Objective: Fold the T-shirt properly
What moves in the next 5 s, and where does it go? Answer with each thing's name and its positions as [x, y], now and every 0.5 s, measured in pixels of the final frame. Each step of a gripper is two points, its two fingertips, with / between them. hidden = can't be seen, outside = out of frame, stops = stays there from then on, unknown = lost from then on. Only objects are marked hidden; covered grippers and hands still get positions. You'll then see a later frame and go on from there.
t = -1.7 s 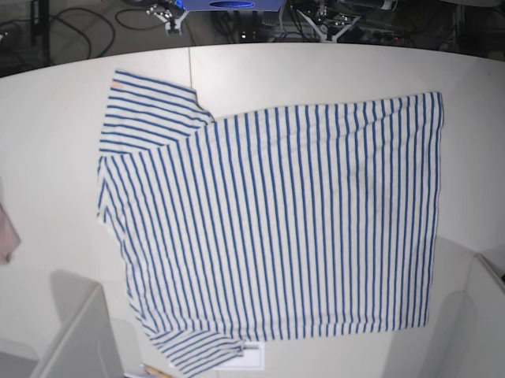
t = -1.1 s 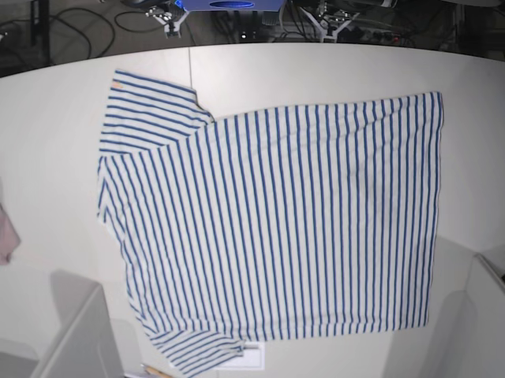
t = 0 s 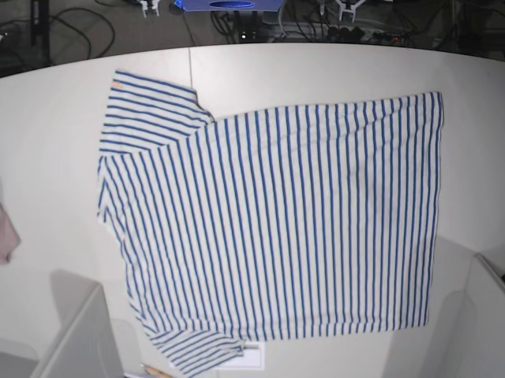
robot's left gripper: outside outside [376, 1]/[376, 1] [417, 38]/[417, 38] [415, 56]/[415, 56] [449, 69]/[419, 74] [468, 66]/[446, 76] [470, 65]/[448, 76] [467, 64]/[451, 80] [455, 86]/[439, 102] [434, 105]/[420, 122]
robot's right gripper: outside outside [81, 31]/[81, 31] [76, 105]/[75, 105] [88, 130]/[82, 119] [82, 127]/[76, 109] [101, 120]/[89, 107] [122, 119]/[112, 109] [122, 114]/[122, 113] stops

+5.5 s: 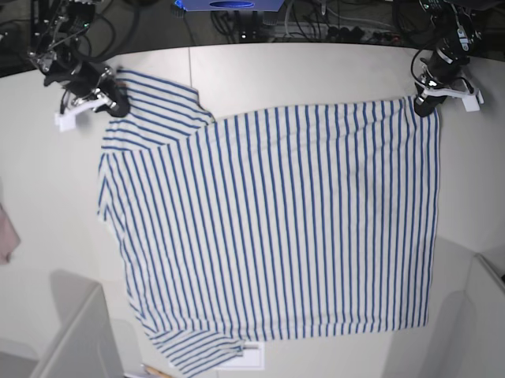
blue and white striped T-shirt: [271, 220] [266, 199] [270, 192] [275, 193] [275, 192] [274, 190] [274, 188] [275, 187] [276, 187] [278, 196] [281, 206]
robot's left gripper: [419, 109]/[419, 110] [425, 91]/[425, 92] [445, 90]/[444, 90] [437, 94]/[436, 94] [429, 90]/[428, 90] [424, 71]/[423, 71] [435, 71]/[434, 71] [439, 74]/[438, 74] [439, 74]/[438, 74] [437, 100]/[436, 100] [438, 124]/[437, 125]
robot's right gripper: [120, 111]/[119, 110] [112, 87]/[111, 87] [105, 91]/[105, 91] [119, 119]/[118, 119] [118, 116]/[117, 116] [120, 88]/[120, 88] [125, 86]/[125, 85] [108, 85]/[108, 85] [131, 92]/[131, 91] [126, 134]/[125, 133] [124, 164]/[124, 164]

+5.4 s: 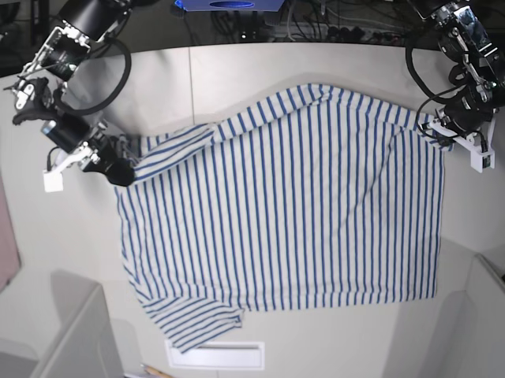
blue and white striped T-shirt: [282, 214] [280, 222] [279, 228] stops
pink cloth: [7, 244] [6, 248] [9, 232] stops
robot's left gripper: [439, 139]/[438, 139] [444, 149]/[443, 149] [451, 155]/[450, 156] [436, 158]/[435, 158] [426, 164]/[425, 164] [428, 176]/[426, 176] [442, 181]/[421, 187] [459, 141]/[430, 161] [442, 113]/[417, 135] [439, 128]/[422, 150] [433, 135]/[423, 150]
robot's right gripper: [123, 186]/[123, 186] [128, 200]/[128, 200] [125, 218]/[125, 217] [126, 227]/[126, 227] [114, 226]/[114, 225] [127, 226]/[127, 226] [118, 232]/[115, 219] [91, 182]/[87, 166] [113, 160]/[108, 141] [112, 170]/[108, 151] [110, 170]/[107, 151]

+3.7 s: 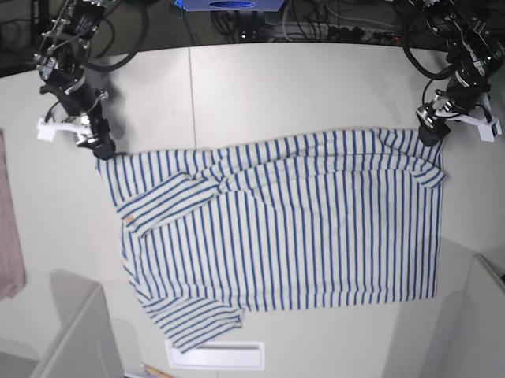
blue and white striped T-shirt: [278, 228] [278, 228] [278, 228] [278, 228] [278, 228] [281, 229] [284, 233] [278, 195] [280, 168] [282, 155] [282, 151]
robot's left gripper: [452, 122]/[423, 142] [442, 120]/[420, 145] [436, 129]/[424, 144] [433, 137]/[423, 151] [429, 139]/[429, 140] [456, 151]/[455, 151] [486, 178]/[485, 179] [455, 113]/[454, 113] [454, 81]/[453, 81] [463, 71]/[462, 72] [459, 70]/[459, 70]
robot's right gripper: [102, 160]/[99, 142] [114, 165]/[110, 145] [110, 170]/[107, 151] [108, 172]/[105, 153] [109, 161]/[109, 159] [113, 159]/[113, 157] [95, 197]/[95, 195] [101, 120]/[101, 118] [98, 98]/[97, 96] [100, 80]/[99, 78] [104, 72]/[104, 70]

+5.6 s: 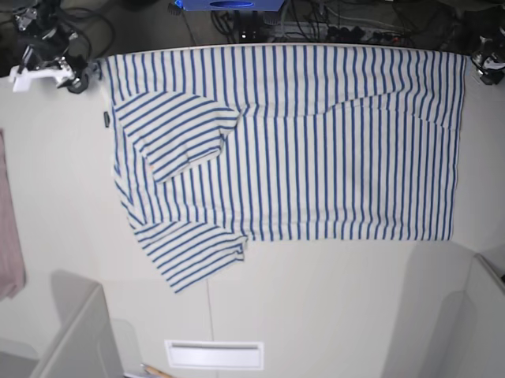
robot's left gripper: [501, 63]/[482, 81] [477, 151]/[468, 156] [460, 152]/[460, 152] [478, 152]/[478, 152] [483, 155]/[483, 155] [479, 161]/[479, 161] [492, 205]/[461, 225] [467, 218]/[433, 232] [452, 227]/[418, 241] [453, 234]/[418, 247] [450, 230]/[416, 244]
robot's right gripper: [74, 94]/[66, 80] [73, 170]/[65, 156] [102, 222]/[91, 206] [124, 258]/[111, 243] [163, 259]/[145, 249] [152, 250]/[152, 250] [150, 250]/[150, 250] [145, 249]/[145, 249] stops

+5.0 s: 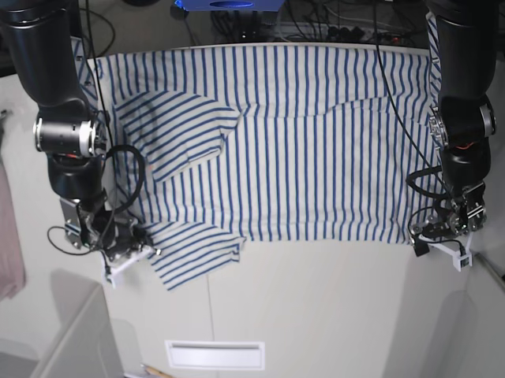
blue and white striped T-shirt: [279, 151] [279, 151] [278, 151] [279, 149] [280, 146] [282, 135] [282, 132] [282, 126] [282, 120] [282, 115] [281, 110]
pink cloth: [9, 239] [9, 239] [9, 239] [8, 232] [8, 224] [8, 220] [9, 220] [9, 223] stops
robot's left gripper: [450, 230]/[416, 244] [434, 241]/[432, 242] [436, 241]/[434, 242] [444, 234]/[442, 234] [443, 234]/[441, 234] [448, 217]/[446, 217] [454, 206]/[452, 206] [454, 193]/[452, 193] [462, 182]/[460, 182] [460, 172]/[458, 172] [462, 146]/[460, 146]
robot's right gripper: [145, 249]/[145, 249] [145, 251]/[144, 250] [139, 251]/[138, 251] [138, 254]/[137, 254] [128, 240]/[128, 240] [130, 225]/[129, 225] [116, 213]/[115, 213] [108, 193]/[107, 193] [121, 173]/[120, 173] [112, 153]/[111, 153] [113, 138]/[112, 138]

